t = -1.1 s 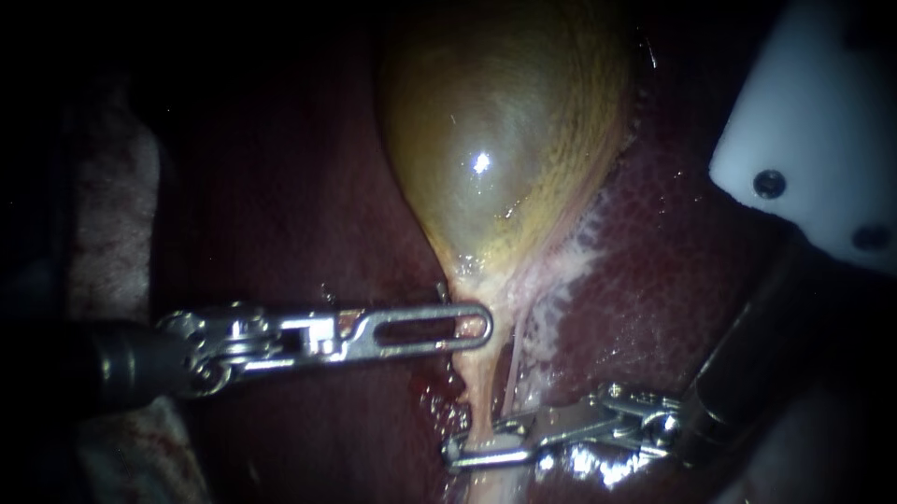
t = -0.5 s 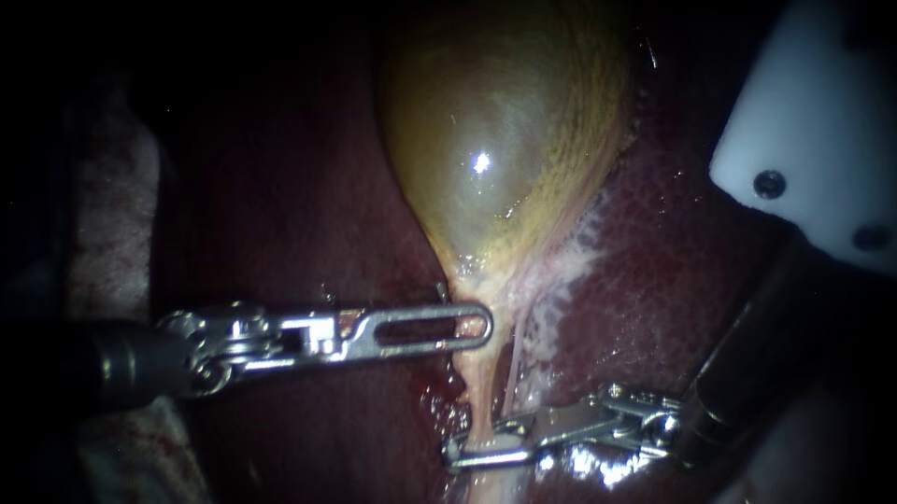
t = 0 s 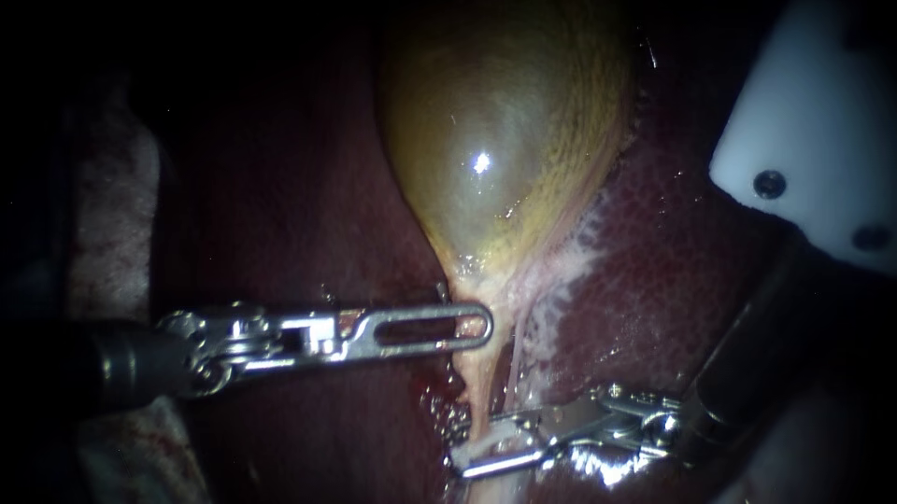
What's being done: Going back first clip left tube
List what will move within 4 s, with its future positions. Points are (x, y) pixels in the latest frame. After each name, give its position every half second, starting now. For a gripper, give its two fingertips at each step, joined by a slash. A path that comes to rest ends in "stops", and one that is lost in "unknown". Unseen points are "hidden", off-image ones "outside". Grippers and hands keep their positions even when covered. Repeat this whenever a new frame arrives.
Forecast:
right gripper: (454, 431)/(461, 473) (477, 424)/(484, 475) (501, 411)/(509, 470) (537, 366)/(550, 435) (566, 334)/(578, 410) stops

